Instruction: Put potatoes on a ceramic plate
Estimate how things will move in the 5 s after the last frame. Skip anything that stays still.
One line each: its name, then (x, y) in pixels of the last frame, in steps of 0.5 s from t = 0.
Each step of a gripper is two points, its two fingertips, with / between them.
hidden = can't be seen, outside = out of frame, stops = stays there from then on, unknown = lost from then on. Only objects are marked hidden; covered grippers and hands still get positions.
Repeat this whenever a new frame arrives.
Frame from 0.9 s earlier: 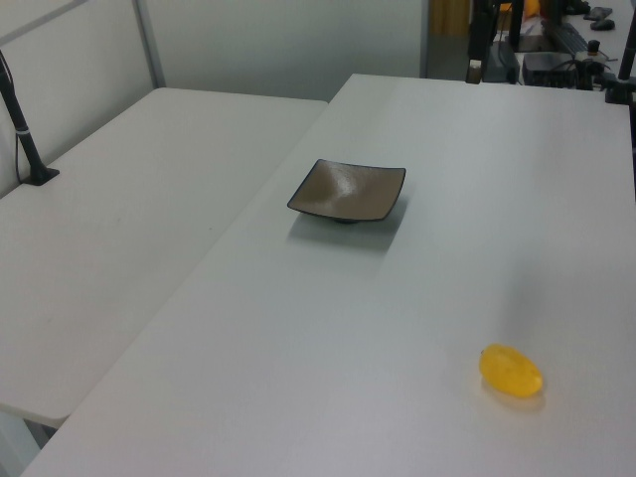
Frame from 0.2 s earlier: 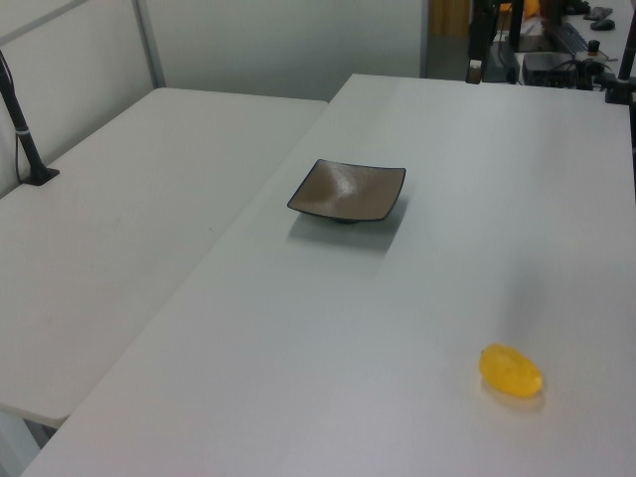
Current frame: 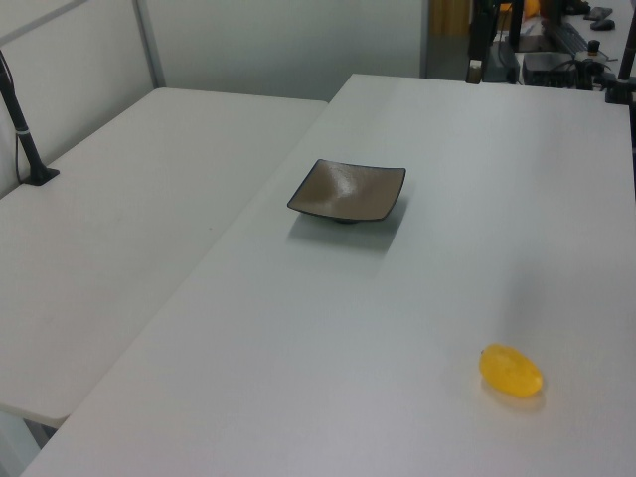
yellow potato: (511, 371) (511, 371) (511, 371) (511, 371) (511, 371) (511, 371) (511, 371) (511, 371) (512, 365) (509, 359) (497, 338)
gripper: (478, 70)/(471, 83) (478, 72)/(472, 85) (482, 96)/(474, 112) (507, 142)/(495, 164) (538, 190)/(531, 221) (543, 256)/(535, 292) (538, 302)/(527, 337) (530, 328)/(518, 364) (523, 340)/(511, 378) (519, 355)/(509, 385) (508, 351)/(502, 377)

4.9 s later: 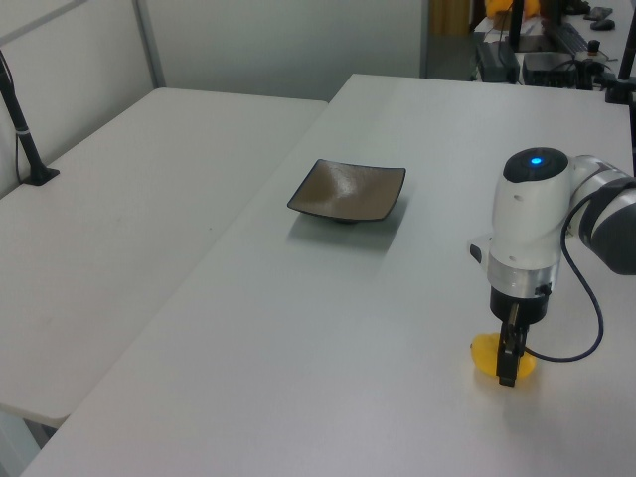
yellow potato: (503, 356) (475, 272) (461, 190) (451, 133) (419, 112) (375, 131) (357, 162) (356, 177) (356, 188) stops
gripper: (512, 355)/(506, 381) (487, 292)/(482, 316) (472, 196)/(469, 215) (467, 133)/(464, 149) (428, 119)/(422, 132) (378, 134)/(370, 148) (362, 167)/(354, 182) (361, 175)/(351, 193) (357, 161)/(344, 183) (395, 104)/(381, 123) (472, 56)/(454, 71)

